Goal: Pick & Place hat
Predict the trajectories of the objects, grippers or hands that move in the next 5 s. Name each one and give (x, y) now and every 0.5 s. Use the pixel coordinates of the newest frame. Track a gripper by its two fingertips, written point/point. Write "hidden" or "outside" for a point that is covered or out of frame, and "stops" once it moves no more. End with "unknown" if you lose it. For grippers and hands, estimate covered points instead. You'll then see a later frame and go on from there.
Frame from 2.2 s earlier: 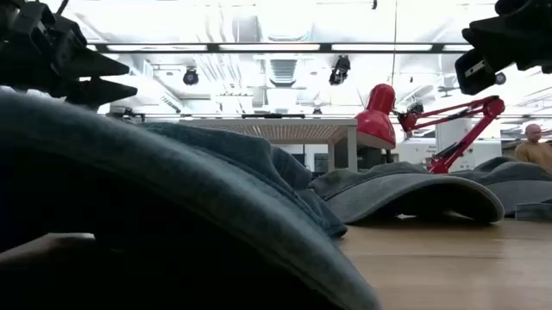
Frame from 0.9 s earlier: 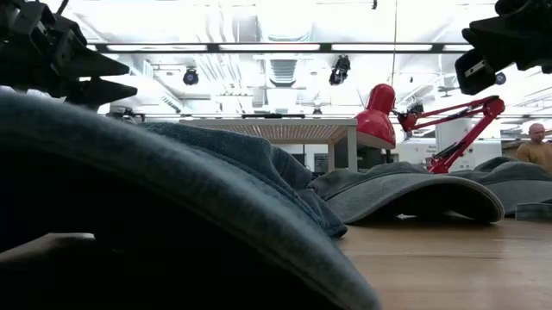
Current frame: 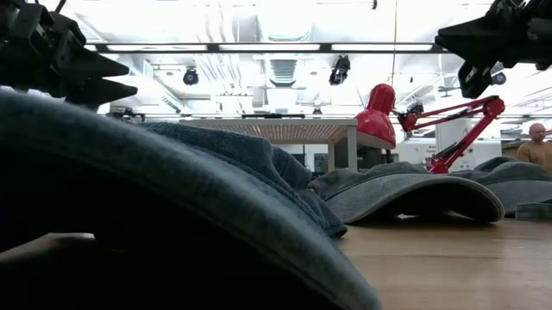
gray baseball cap: (506, 186) (506, 186) (506, 186) (506, 186) (506, 186) (506, 186) (506, 187) (503, 189) (497, 175) (477, 114) (431, 40)
robot's right gripper: (437, 36)/(435, 39) (429, 58)/(429, 61) (487, 95)/(488, 97) (496, 125)/(515, 129) (491, 135)/(533, 140) (492, 160)/(537, 156) (484, 183)/(528, 177) (481, 206)/(515, 204) (493, 194)/(493, 194) (474, 123)/(474, 123) (415, 6)/(415, 6)

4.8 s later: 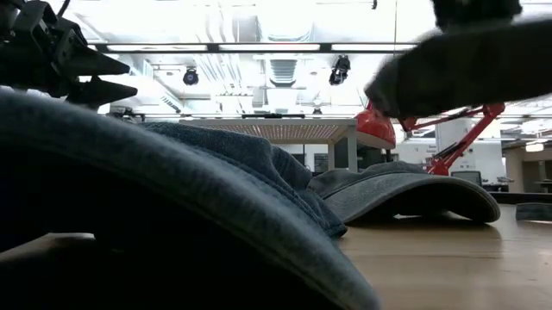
gray baseball cap: (464, 71) (394, 5) (338, 10) (298, 10) (286, 24) (285, 39) (304, 86) (307, 93) (307, 101) stops
robot's right gripper: (455, 72)/(455, 72) outside outside outside (298, 18)/(298, 18) (297, 32)/(297, 32) (312, 77)/(312, 77) (318, 90)/(318, 90) (314, 98)/(314, 98) (311, 101)/(311, 101) (311, 103)/(311, 103)

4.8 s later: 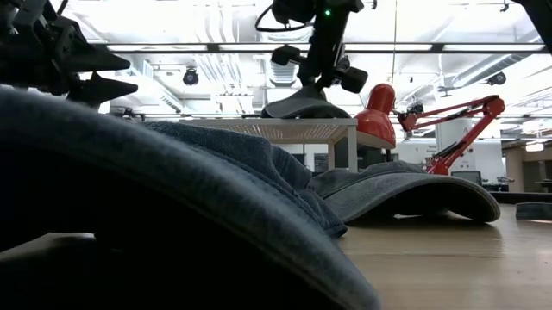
robot's right gripper: (310, 103)/(310, 103) (311, 103)/(313, 104) (308, 101)/(317, 105) (306, 100)/(319, 106) (297, 81)/(311, 87) (298, 67)/(314, 73) (342, 68)/(359, 73) (365, 57)/(385, 63) (387, 96)/(409, 96) (376, 109)/(408, 111) (373, 137)/(411, 137)

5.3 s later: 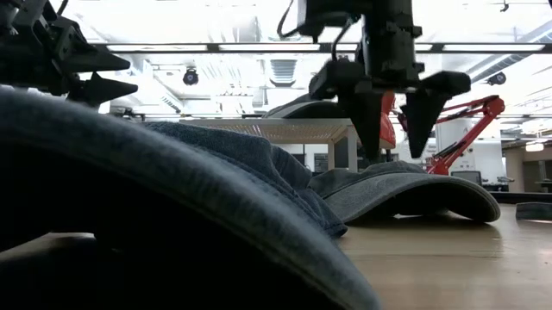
gray baseball cap: (401, 193) (396, 195) (397, 185) (393, 164) (378, 102) (344, 66) (285, 23) (274, 30) (294, 48) (304, 61) (311, 75)
robot's right gripper: (374, 159)/(414, 158) (373, 196)/(413, 196) (389, 198)/(401, 198) (389, 164)/(389, 164) (367, 101)/(367, 101) (333, 66)/(333, 66) (273, 15)/(274, 15) (281, 26)/(281, 27) (306, 45)/(306, 45) (312, 58)/(312, 59) (319, 73)/(320, 73)

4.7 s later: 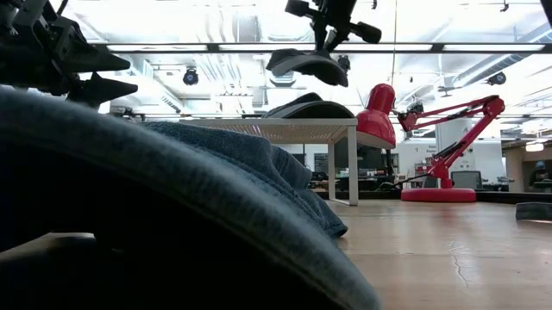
gray baseball cap: (308, 66) (313, 81) (312, 85) (311, 89) (310, 93) stops
robot's right gripper: (316, 63)/(316, 63) (321, 78)/(321, 78) (320, 78)/(320, 78) (318, 87)/(319, 87) (318, 89)/(319, 89) (314, 87)/(324, 90) (312, 66)/(328, 73) (327, 28)/(340, 38) outside/(377, 11) outside outside

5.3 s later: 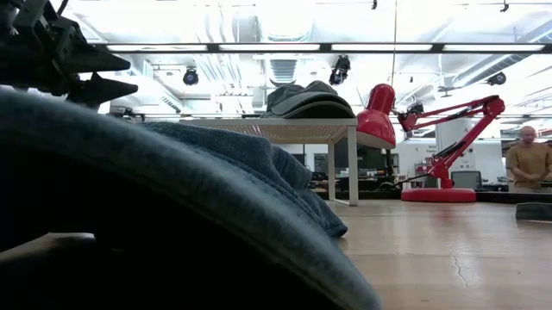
gray baseball cap with loose strap: (535, 211) (535, 211) (535, 211) (535, 211) (534, 211) (533, 212) (532, 210) (522, 202) (504, 198) (490, 197) (471, 196)
robot's right gripper: outside outside outside outside outside outside outside outside (539, 218)/(542, 219) (465, 201)/(474, 205) (417, 150)/(428, 158)

